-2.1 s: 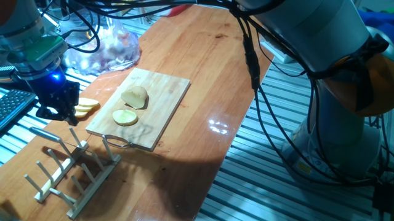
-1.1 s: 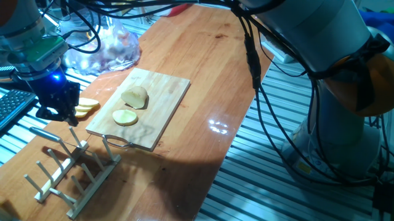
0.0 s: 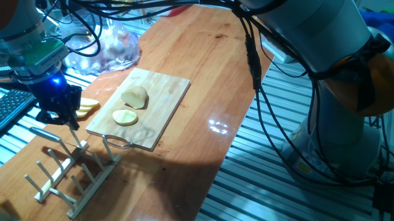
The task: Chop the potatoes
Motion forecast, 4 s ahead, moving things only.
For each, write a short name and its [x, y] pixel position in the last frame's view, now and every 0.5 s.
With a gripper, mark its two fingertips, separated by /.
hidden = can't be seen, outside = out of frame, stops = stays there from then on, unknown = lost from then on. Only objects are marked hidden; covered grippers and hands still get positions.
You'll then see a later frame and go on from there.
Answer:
black robot gripper: [75, 130]/[78, 128] [75, 130]/[78, 128] [75, 129]/[77, 128] [74, 129]/[76, 127] [74, 129]/[77, 127] [77, 125]/[79, 123] [80, 110]/[83, 108] [87, 93]/[89, 91] [93, 76]/[95, 74]

